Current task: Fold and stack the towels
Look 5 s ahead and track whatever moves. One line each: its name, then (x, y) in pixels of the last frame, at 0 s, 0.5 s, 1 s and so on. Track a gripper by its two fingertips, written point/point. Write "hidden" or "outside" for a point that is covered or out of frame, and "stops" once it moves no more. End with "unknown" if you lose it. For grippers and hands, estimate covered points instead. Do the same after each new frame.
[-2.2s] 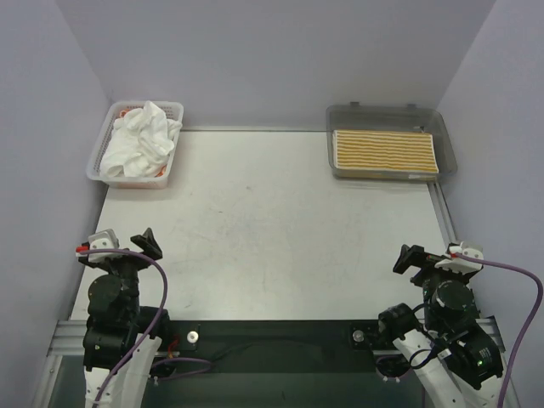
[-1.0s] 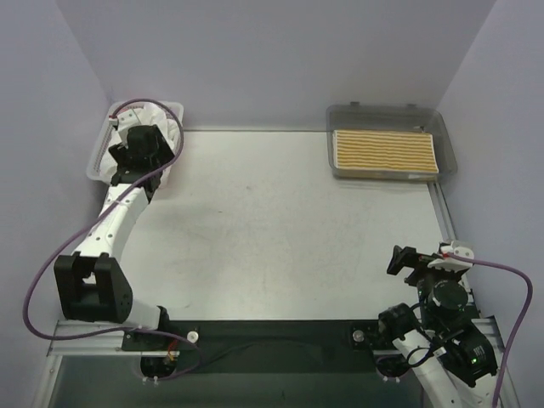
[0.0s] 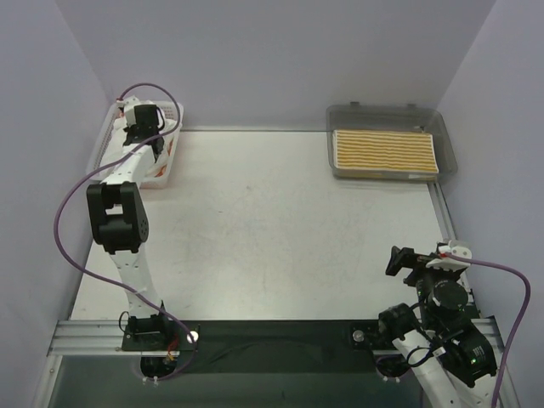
white towel: (140, 141) (158, 113) (250, 144) (270, 234) (271, 245) (269, 245) (268, 245) (250, 222) (225, 165) (233, 199) (244, 247)
robot's left gripper: (144, 142)/(145, 142) (164, 53)/(164, 53) (239, 148)/(240, 148) (248, 271)/(248, 271) (254, 268)/(256, 268) (249, 270)/(251, 271) (246, 272)/(249, 272) (219, 247)/(221, 247) (178, 170)/(181, 170) (220, 269)/(222, 269) (233, 240)/(253, 241)
robot's right gripper: (390, 239)/(424, 244) (388, 239)/(422, 243) (379, 231)/(414, 229) (335, 234)/(363, 232) (318, 224)/(340, 225) (296, 202)/(314, 202) (294, 207)/(307, 207) (294, 190)/(295, 190) (276, 117)/(277, 117) (308, 205)/(309, 205) (324, 221)/(325, 221)

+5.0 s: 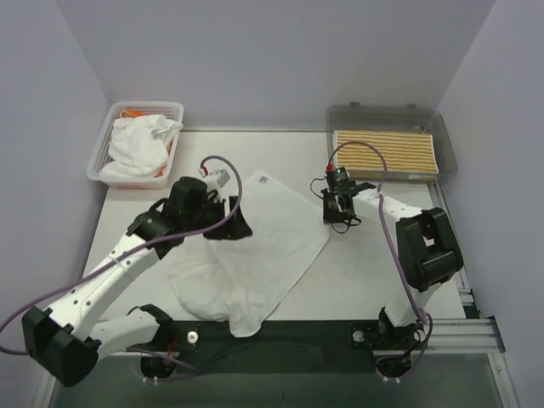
white towel: (245, 250) (241, 248) (242, 248) (244, 248) (246, 249) (249, 243) (261, 189) (272, 138) (266, 158) (273, 197) (269, 212)
robot's left gripper: (232, 230)/(252, 231) (240, 174)/(256, 176) (249, 171)/(263, 173) (256, 167)/(269, 171) (264, 172)/(264, 172) (227, 165)/(227, 165) (203, 94)/(203, 94) (170, 67)/(170, 67) (135, 76)/(135, 76) (188, 84)/(188, 84) (202, 121)/(202, 121)
robot's right gripper: (325, 221)/(325, 221) (324, 219)/(325, 219) (320, 221)/(321, 221) (318, 222)/(318, 222) (319, 222)/(319, 222) (316, 178)/(317, 178) (327, 115)/(327, 115) (362, 75)/(363, 74) (380, 83)/(381, 82) (329, 72)/(330, 72) (305, 114)/(305, 114)

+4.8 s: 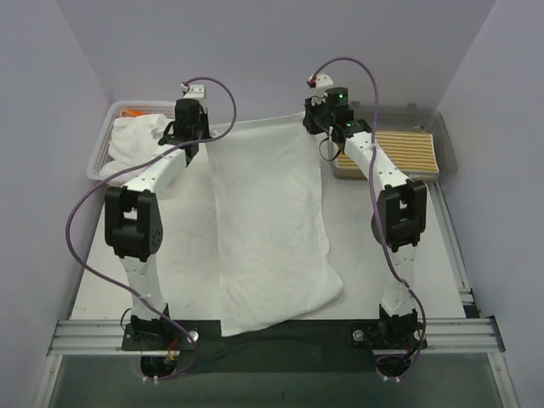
white towel: (271, 223) (267, 210) (265, 207) (262, 204) (262, 204) (263, 206) (263, 209) (264, 208) (266, 207) (262, 184) (261, 181)
robot's left gripper: (201, 127)/(201, 127) (201, 111)/(201, 111) (204, 143)/(204, 143) (206, 168)/(206, 168) (207, 178)/(207, 178) (203, 175)/(203, 175) (208, 221)/(208, 221) (216, 242)/(216, 242) (202, 178)/(202, 178) (188, 105)/(188, 105) (187, 105)/(187, 105)
robot's right gripper: (305, 118)/(306, 118) (305, 104)/(305, 104) (307, 143)/(307, 143) (308, 169)/(309, 169) (310, 181)/(310, 181) (315, 182)/(316, 181) (310, 230)/(310, 230) (314, 213)/(315, 213) (313, 163)/(313, 163) (303, 107)/(303, 107) (301, 96)/(301, 96)

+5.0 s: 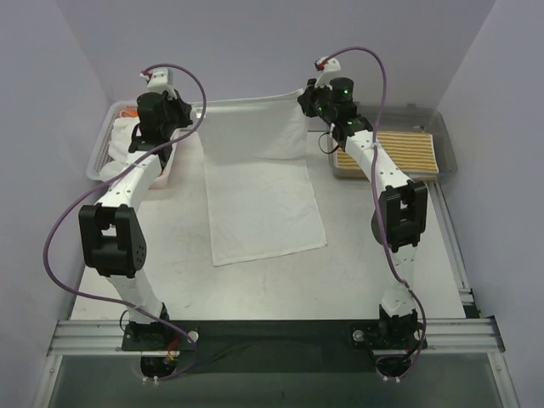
white towel: (261, 181) (264, 195) (265, 202) (266, 211) (267, 212) (269, 212) (272, 216) (274, 219) (270, 204) stops
robot's left gripper: (187, 105)/(187, 105) (190, 134)/(190, 134) (192, 156)/(192, 156) (202, 204)/(202, 204) (210, 235)/(210, 235) (208, 211)/(208, 211) (212, 213)/(212, 213) (221, 243)/(221, 243) (218, 227)/(218, 227) (212, 195)/(212, 195) (205, 179)/(205, 179)
robot's right gripper: (301, 96)/(301, 96) (304, 135)/(305, 135) (310, 138)/(310, 138) (309, 197)/(309, 197) (310, 215)/(311, 215) (315, 206)/(315, 206) (321, 201)/(321, 201) (321, 228)/(322, 228) (316, 211)/(316, 211) (317, 191)/(317, 191) (319, 181)/(319, 181)

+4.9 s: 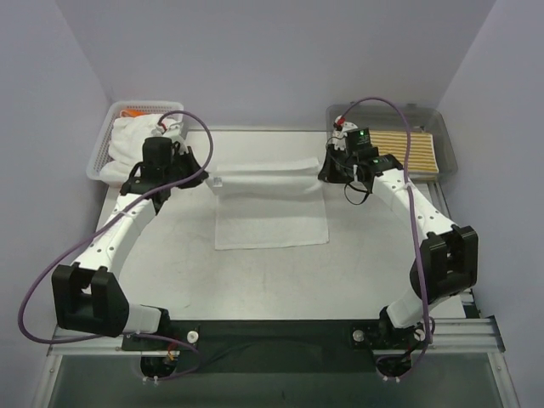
robot's left gripper: (205, 174)/(205, 174) (208, 221)/(209, 220) (199, 230)/(220, 227) (197, 233)/(217, 223) (195, 240)/(216, 230) (193, 245)/(213, 235) (193, 252)/(213, 241) (198, 249)/(217, 238) (208, 236)/(216, 229) (211, 237)/(214, 235) (210, 242)/(218, 237)
robot's right gripper: (320, 175)/(320, 175) (315, 223)/(323, 223) (318, 223)/(331, 221) (305, 201)/(321, 201) (296, 210)/(311, 208) (295, 225)/(308, 221) (303, 248)/(314, 243) (314, 248)/(328, 247) (316, 244)/(333, 252) (315, 242)/(327, 251) (311, 240)/(323, 248)

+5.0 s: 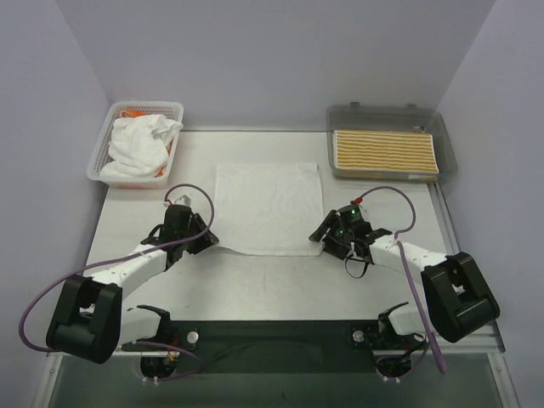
white towel: (269, 209) (269, 209) (269, 209) (267, 199) (267, 177) (267, 177) (267, 192) (267, 201) (267, 207) (267, 215) (266, 225)
robot's left gripper: (211, 242)/(218, 238) (214, 241)/(216, 240) (213, 240)/(215, 239) (206, 161)/(208, 160) (208, 97)/(209, 96) (213, 97)/(214, 96) (211, 147)/(212, 146) (217, 208)/(218, 207) (214, 230)/(216, 229) (211, 209)/(213, 208) (214, 258)/(216, 257)
robot's right gripper: (311, 240)/(323, 248) (314, 246)/(320, 250) (318, 251)/(319, 251) (320, 162)/(321, 162) (322, 99)/(322, 99) (323, 97)/(323, 97) (315, 148)/(316, 149) (314, 202)/(315, 202) (319, 233)/(319, 233) (322, 213)/(322, 213) (319, 255)/(319, 255)

